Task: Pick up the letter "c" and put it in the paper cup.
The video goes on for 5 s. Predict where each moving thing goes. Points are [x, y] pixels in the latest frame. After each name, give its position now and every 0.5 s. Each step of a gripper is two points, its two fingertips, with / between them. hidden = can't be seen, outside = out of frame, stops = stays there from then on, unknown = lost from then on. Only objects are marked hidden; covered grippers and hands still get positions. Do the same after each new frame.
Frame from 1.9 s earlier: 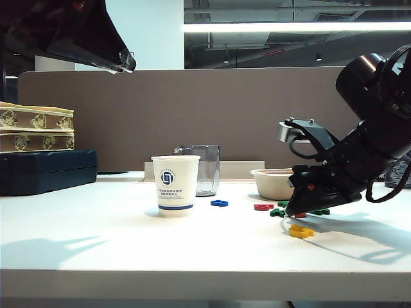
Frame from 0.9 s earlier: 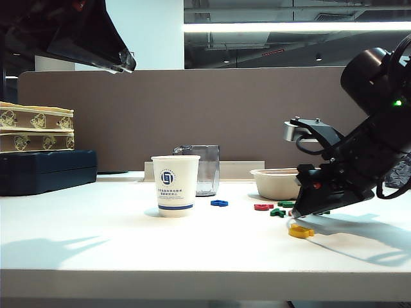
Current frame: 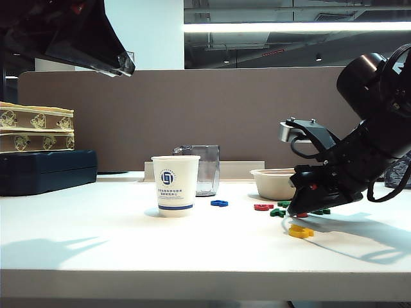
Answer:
orange-red letter c: [299, 214] [299, 214] [300, 200] [300, 173] [277, 140] [235, 108] [209, 103] [191, 122] [172, 144] hidden hidden
robot's right gripper: [294, 219]/[306, 217] [295, 219]/[305, 217] [294, 214]/[304, 213] [294, 174]/[304, 173] [266, 140]/[276, 140] [225, 107]/[234, 108] [201, 101]/[211, 103] [181, 127]/[190, 129] [162, 142]/[172, 143] [162, 162]/[172, 162] [162, 162]/[176, 163]

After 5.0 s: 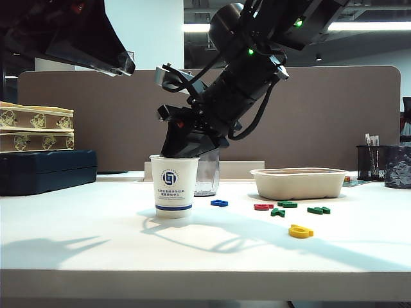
robot's left gripper: [123, 70]/[133, 69] [102, 30]/[112, 29] outside outside outside outside outside [55, 30]/[64, 31] [64, 55]/[69, 56] [49, 69]/[50, 69] [39, 88]/[40, 88]
robot's right gripper: [162, 162]/[176, 163] [187, 106]/[200, 108] [201, 48]/[214, 52] [250, 12]/[262, 15] outside outside [374, 25]/[374, 26] [376, 65]/[378, 65] [383, 87]/[384, 87] [410, 110]/outside outside

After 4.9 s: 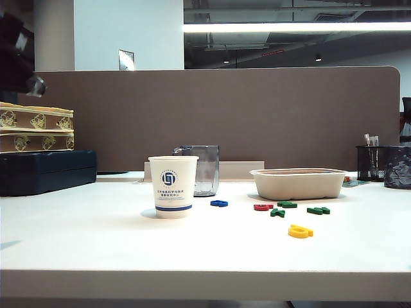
robot's left gripper: [42, 84]/[43, 85] [35, 105]/[36, 105] [29, 130]/[30, 130] [24, 139]/[25, 139] [14, 168]/[15, 168] [12, 177]/[13, 177] outside outside outside outside outside

